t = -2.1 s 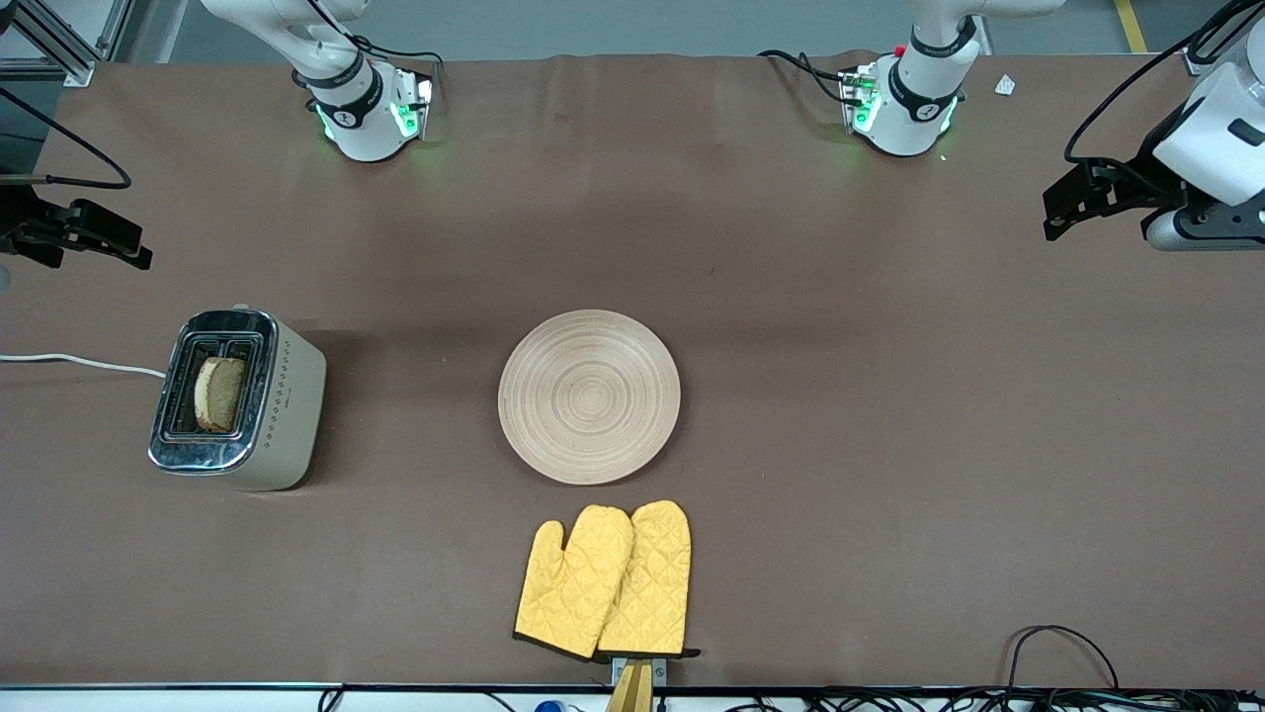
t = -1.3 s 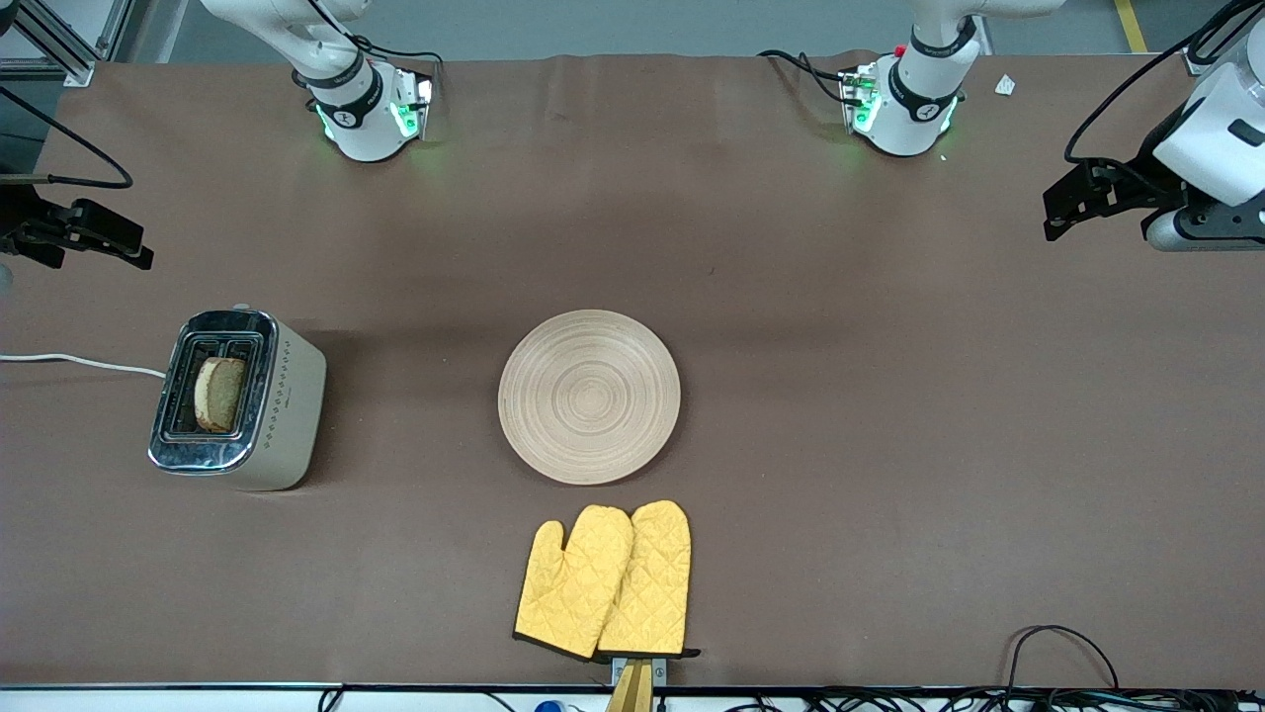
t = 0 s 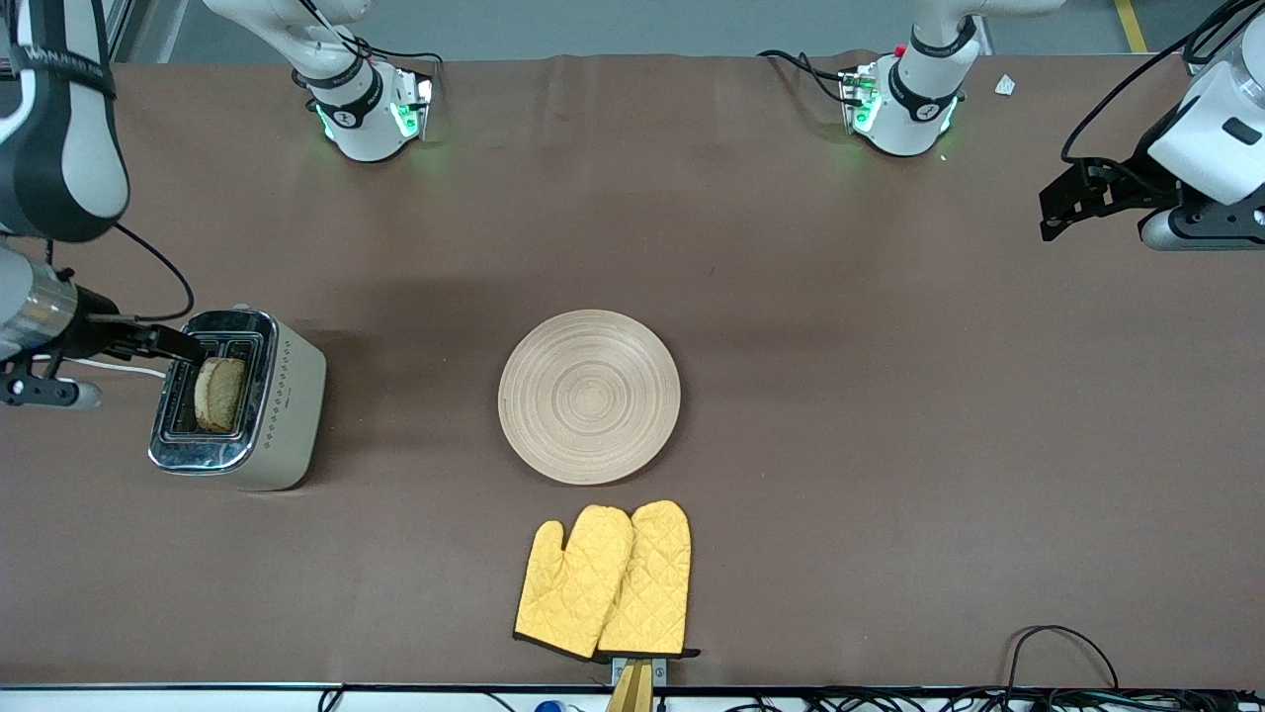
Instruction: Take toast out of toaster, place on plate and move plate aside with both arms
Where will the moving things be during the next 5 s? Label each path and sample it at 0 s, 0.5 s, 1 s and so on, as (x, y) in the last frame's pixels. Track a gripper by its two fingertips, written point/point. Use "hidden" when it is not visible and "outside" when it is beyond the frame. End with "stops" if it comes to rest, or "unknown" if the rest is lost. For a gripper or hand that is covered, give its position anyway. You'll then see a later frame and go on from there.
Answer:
slice of toast: (225, 394) (225, 394) (225, 394) (218, 383) (205, 362) (352, 351) (483, 338) (561, 333) (578, 352) (579, 380) (570, 394)
robot's left gripper: (1047, 234)/(1136, 234) (1049, 234)/(1138, 234) (1051, 234)/(1139, 234) (1043, 232)/(1131, 233) (1032, 227)/(1118, 230) (1014, 222)/(1097, 229) (1019, 224)/(1101, 230) (1017, 225)/(1098, 231) (1020, 222)/(1093, 229) (1003, 235)/(1058, 244) (940, 304)/(978, 311)
robot's right gripper: (133, 354)/(198, 360) (171, 380)/(230, 386) (205, 385)/(218, 386) (196, 381)/(200, 381) (176, 343)/(180, 343) (318, 336)/(321, 336) (475, 331)/(478, 331) (537, 315)/(540, 315) (603, 319)/(606, 319) (578, 369)/(580, 369) (533, 381)/(536, 380)

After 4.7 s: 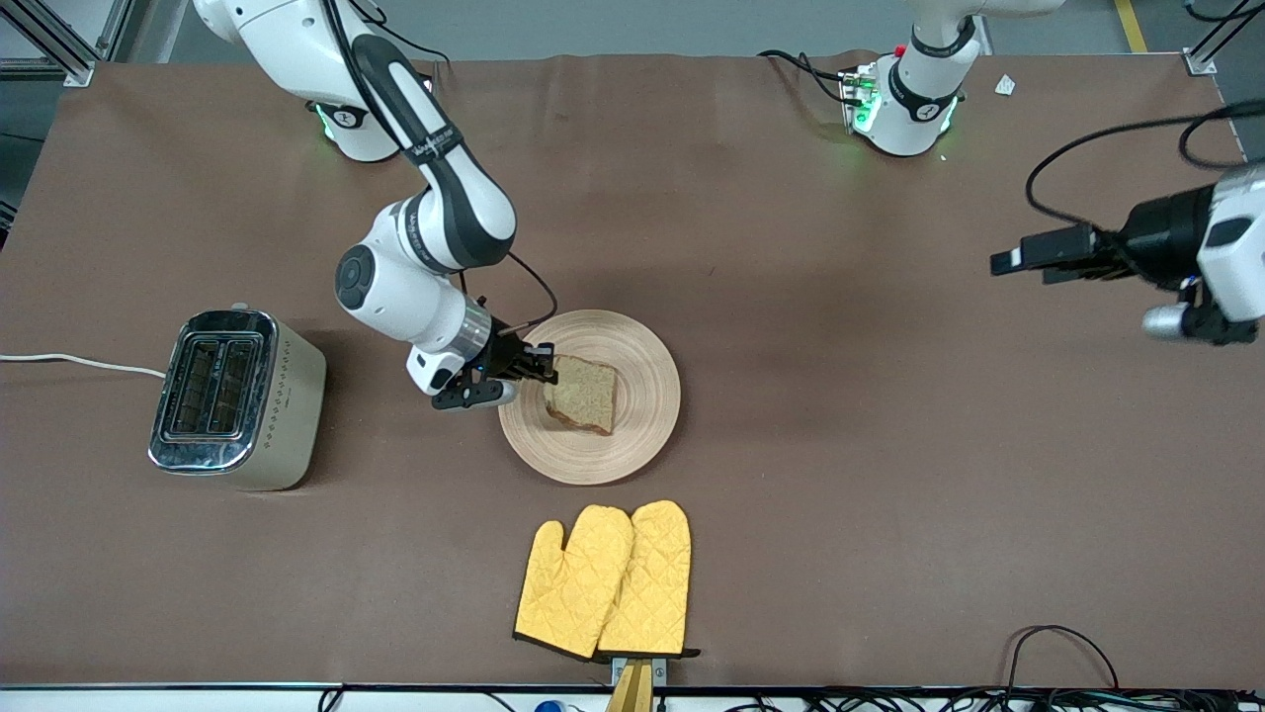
slice of toast: (579, 394) (561, 395) (543, 396) (542, 396) (542, 396) (542, 396) (542, 396) (542, 396) (542, 414) (585, 459) (724, 473)
round wooden plate: (589, 396) (589, 396) (589, 396) (589, 396) (589, 396) (589, 396) (589, 396) (589, 397) (592, 414) (638, 458) (779, 470)
robot's left gripper: (990, 268)/(1037, 276) (907, 330)/(936, 343) (815, 383)/(831, 402) (718, 384)/(737, 400) (683, 396)/(697, 408) (665, 398)/(677, 407) (659, 398)/(667, 403) (656, 397)/(658, 399) (659, 414)/(661, 415) (711, 450)/(713, 452) (859, 459)/(860, 460)
robot's right gripper: (551, 379)/(554, 378) (523, 378)/(526, 377) (454, 393)/(482, 389) (407, 401)/(454, 391) (234, 362)/(291, 350) (74, 322)/(153, 312) (26, 305)/(106, 309) (13, 300)/(94, 305) (34, 303)/(117, 304) (19, 303)/(103, 305) (32, 305)/(116, 305)

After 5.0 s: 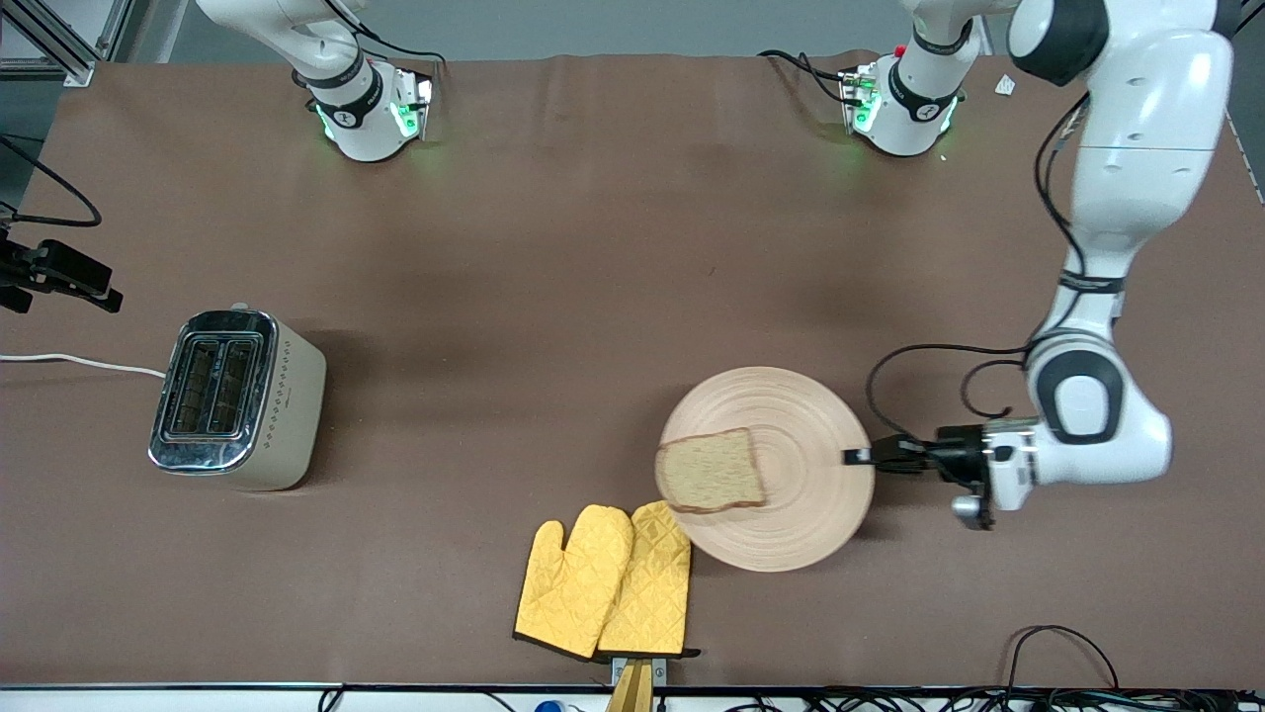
slice of toast: (712, 471) (842, 490) (898, 483) (886, 473) stops
round wooden plate: (767, 469) (897, 480) (948, 471) (933, 463) stops
robot's left gripper: (844, 459)/(846, 460) (974, 462)/(975, 463) (1020, 447)/(1020, 448) (1000, 442)/(1000, 443) (992, 433)/(994, 435) (1022, 430)/(1037, 438) (1060, 442)/(1090, 458) (1093, 439)/(1135, 455) (1058, 412)/(1120, 420) (1046, 340)/(1128, 344) (1089, 229)/(1177, 230)

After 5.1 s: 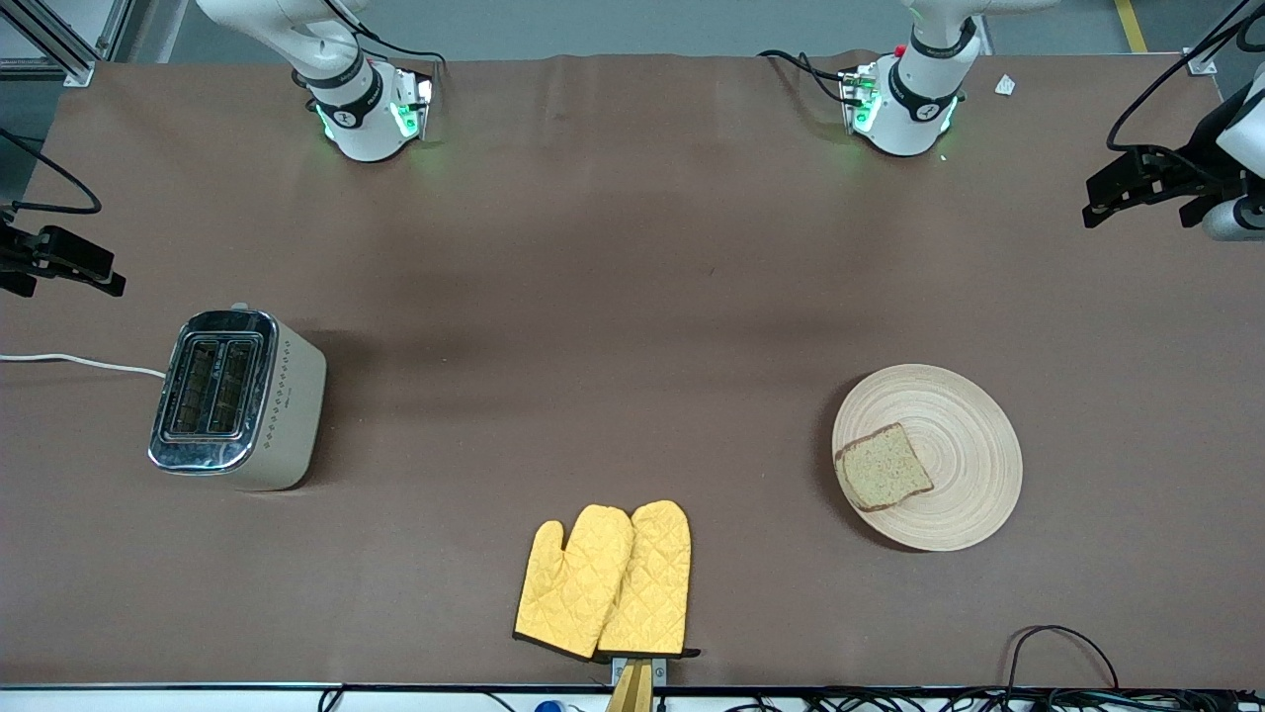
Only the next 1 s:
robot's right gripper: (36, 289)/(118, 288) (34, 288)/(117, 288) (11, 264)/(96, 265)

